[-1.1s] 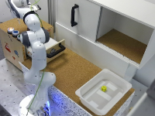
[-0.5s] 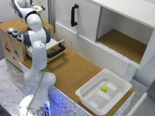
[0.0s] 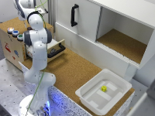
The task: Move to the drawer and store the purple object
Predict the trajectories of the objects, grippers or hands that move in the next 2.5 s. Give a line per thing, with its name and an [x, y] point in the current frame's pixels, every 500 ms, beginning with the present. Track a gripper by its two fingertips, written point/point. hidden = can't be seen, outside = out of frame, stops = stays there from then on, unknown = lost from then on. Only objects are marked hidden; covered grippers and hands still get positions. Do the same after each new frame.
gripper: [35, 22]/[27, 24] [35, 24]/[27, 26] [33, 25]/[27, 27] [32, 26]/[29, 27] [36, 25]/[33, 26] [42, 30]/[39, 31]

